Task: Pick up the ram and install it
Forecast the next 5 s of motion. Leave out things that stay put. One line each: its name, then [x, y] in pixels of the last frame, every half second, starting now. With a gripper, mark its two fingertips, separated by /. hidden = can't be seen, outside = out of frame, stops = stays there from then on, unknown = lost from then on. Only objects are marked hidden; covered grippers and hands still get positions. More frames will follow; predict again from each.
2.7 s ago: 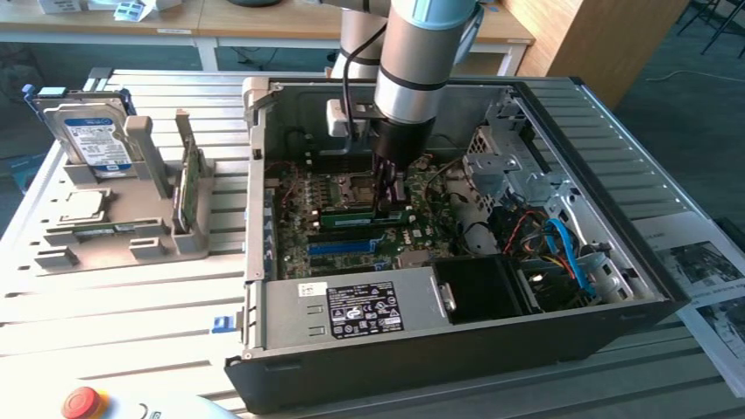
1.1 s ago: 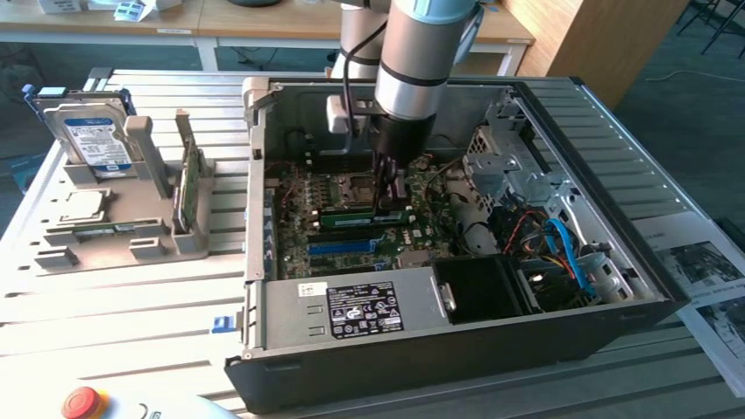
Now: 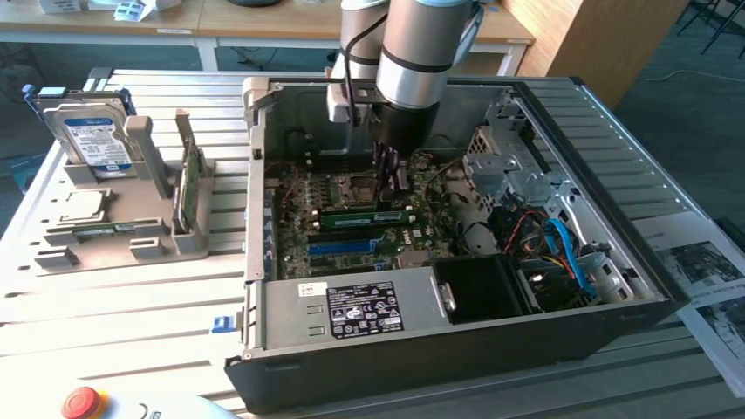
gripper: [380, 201]/[381, 209] [380, 198]/[382, 205] [381, 194]/[383, 202] [382, 191]/[384, 198] [383, 187]/[384, 195] [384, 183]/[386, 191] [385, 179]/[387, 187] [386, 175]/[388, 183] [387, 171]/[389, 179] [388, 167]/[390, 175] [389, 164]/[392, 171]

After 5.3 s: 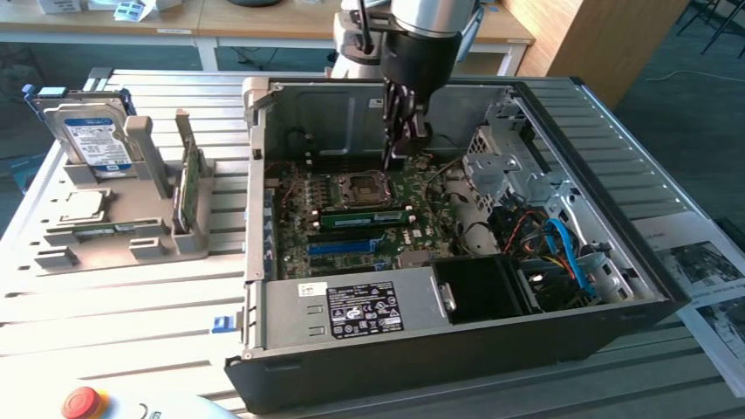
gripper: [390, 162]/[392, 169] [391, 159]/[393, 166] [391, 157]/[394, 164] [391, 157]/[394, 164] [392, 153]/[394, 161] [393, 148]/[396, 156] [394, 144]/[397, 152] stops

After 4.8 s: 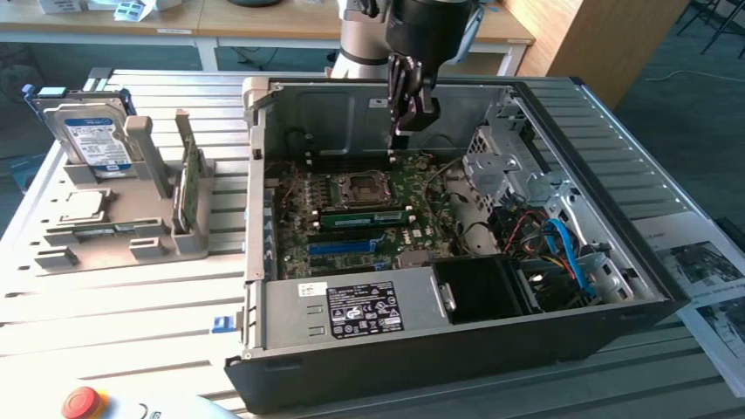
gripper: [395, 147]/[396, 147] [395, 147]/[396, 147] [395, 147]/[396, 147] [396, 147]/[396, 147] [400, 148]/[400, 148] [405, 149]/[405, 149] [410, 150]/[410, 150] [414, 150]/[414, 151] stops

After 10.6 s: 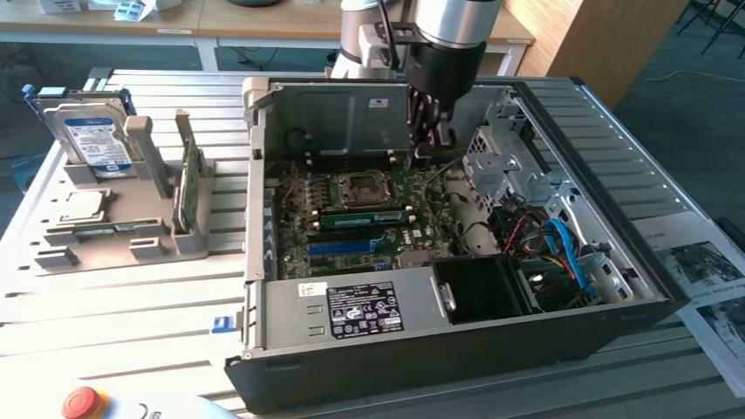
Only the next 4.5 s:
gripper: [415, 166]/[415, 166] [414, 168]/[414, 168] [414, 171]/[414, 171] [413, 173]/[413, 173] [412, 176]/[412, 176] [412, 179]/[412, 179] [411, 182]/[411, 182] [410, 185]/[410, 185] stops

